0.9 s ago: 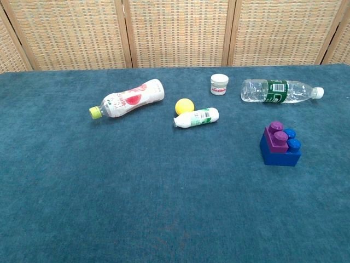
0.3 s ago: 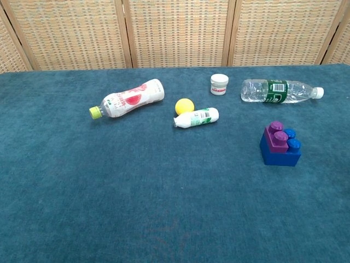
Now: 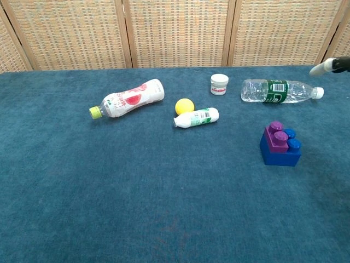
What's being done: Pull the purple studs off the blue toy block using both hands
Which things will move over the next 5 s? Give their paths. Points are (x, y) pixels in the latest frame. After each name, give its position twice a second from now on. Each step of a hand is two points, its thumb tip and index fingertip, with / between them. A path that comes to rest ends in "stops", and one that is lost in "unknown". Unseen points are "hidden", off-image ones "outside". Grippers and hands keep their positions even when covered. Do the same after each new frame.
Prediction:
blue toy block: (280, 148) (280, 148) (280, 148) (278, 147) (265, 135) (221, 105) (177, 72) (161, 58) (152, 53) (147, 52) (145, 48)
purple two-stud block: (276, 137) (276, 137) (276, 137) (275, 136) (264, 123) (226, 89) (186, 53) (171, 37) (163, 32) (157, 31) (155, 26)
left hand: outside outside outside outside outside outside (74, 69)/(88, 9) (99, 66)/(112, 8) (130, 63)/(139, 10) (137, 58)/(143, 18) (133, 67)/(137, 26)
right hand: (349, 130)/(310, 73) (282, 145)/(252, 108) (280, 152)/(256, 122) (281, 150)/(262, 124) (270, 138)/(256, 112) (229, 104)/(219, 77) (184, 67)/(184, 41) (166, 50)/(174, 27) (157, 43)/(168, 22) (151, 42)/(164, 21) (149, 36)/(162, 17)

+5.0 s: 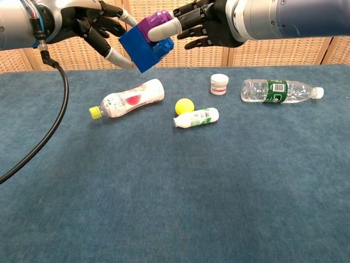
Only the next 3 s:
blue toy block: (145, 48) (150, 50) (149, 50) (121, 56) (73, 77) (46, 122) (48, 153)
purple two-stud block: (155, 26) (157, 27) (157, 27) (174, 26) (208, 59) (236, 110) (228, 125)
left hand: (133, 67)/(137, 26) (142, 67)/(141, 28) (143, 67)/(140, 29) (113, 72)/(112, 38) (61, 92)/(69, 58) (35, 107)/(52, 61) outside
right hand: (149, 36)/(162, 17) (153, 37)/(166, 18) (151, 38)/(165, 18) (169, 36)/(181, 17) (207, 72)/(209, 48) (253, 110)/(232, 69) (310, 107)/(277, 47)

